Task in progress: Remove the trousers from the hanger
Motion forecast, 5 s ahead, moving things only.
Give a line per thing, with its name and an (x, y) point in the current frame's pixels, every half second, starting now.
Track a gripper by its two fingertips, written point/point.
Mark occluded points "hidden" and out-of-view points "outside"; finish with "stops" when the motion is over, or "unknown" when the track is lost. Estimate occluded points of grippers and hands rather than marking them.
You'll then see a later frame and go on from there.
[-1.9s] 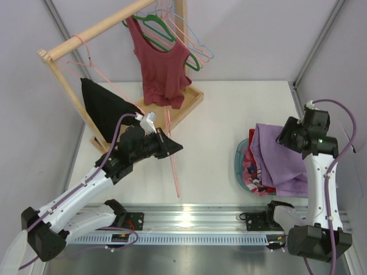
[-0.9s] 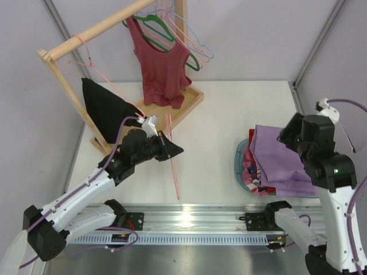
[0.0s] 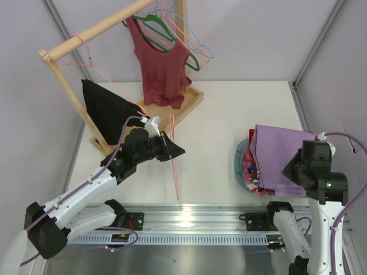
pink wire hanger: (174, 153) (165, 140) (161, 139) (159, 139) (151, 142) (154, 139) (154, 140) (154, 140) (154, 140) (158, 138) (164, 136)
robot's left gripper: (184, 151)/(184, 151) (177, 142)/(177, 142) (172, 141)/(172, 141) (169, 141)/(169, 141) (162, 138)/(162, 138) (162, 137)/(162, 137) (160, 138)/(160, 138) (159, 139)/(159, 139) (159, 139)/(159, 138) (162, 137)/(162, 137) (172, 133)/(173, 133)
robot's right gripper: (285, 170)/(289, 173) (272, 131)/(292, 140) (260, 122)/(280, 129) (238, 118)/(258, 121) (222, 127)/(241, 122) (193, 140)/(211, 127) (183, 140)/(202, 127) (178, 144)/(197, 131) (179, 143)/(198, 130) (173, 149)/(192, 134) (176, 155)/(192, 141)

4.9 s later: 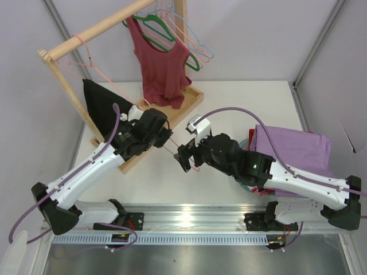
pink wire hanger: (163, 136) (167, 135) (171, 135) (172, 135) (173, 135) (173, 134) (175, 133) (180, 125) (193, 113) (228, 102) (221, 82)
robot's left gripper: (171, 133)/(171, 133) (179, 130)/(179, 130) (182, 131)/(182, 130) (183, 131)/(183, 131) (183, 131)/(183, 131) (181, 129)/(181, 129) (183, 128)/(183, 128) (184, 130)/(188, 125) (169, 128)/(184, 116) (152, 127)/(169, 126) (159, 133)/(178, 136)
robot's right gripper: (175, 155)/(191, 140) (178, 154)/(191, 144) (179, 151)/(189, 144) (182, 150)/(187, 147) (187, 149)/(187, 149) (188, 154)/(192, 151) (193, 154)/(196, 152) (196, 152)/(196, 152) (213, 139)/(213, 139) (246, 132)/(246, 132) (246, 107)/(246, 107)

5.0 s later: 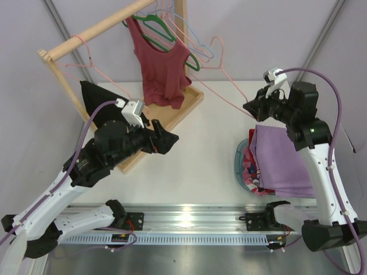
pink wire hanger: (220, 80) (215, 73) (209, 56) (199, 46) (192, 34) (172, 25) (166, 23) (167, 26) (171, 30) stops
robot's right gripper: (245, 105)/(245, 105) (240, 98)/(240, 98) (235, 81)/(235, 81) (224, 72)/(225, 72) (217, 60)/(217, 60) (205, 52)/(205, 52) (197, 46)/(197, 46) (191, 52)/(191, 52) (187, 58)/(197, 52) (208, 46)/(225, 35) (222, 108)/(239, 100)

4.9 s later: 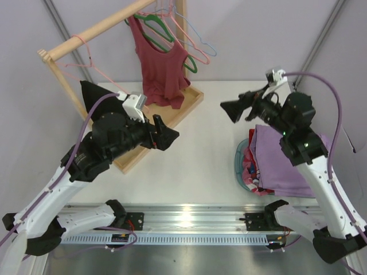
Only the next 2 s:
robot's left gripper: (159, 128)/(178, 133) (159, 145)/(178, 149) (148, 146)/(168, 148) (149, 137)/(169, 142) (152, 136)/(172, 141)
robot's right gripper: (222, 103)/(239, 95) (224, 147)/(239, 143) (222, 142)/(237, 139) (226, 133)/(242, 132) (224, 128)/(240, 125)

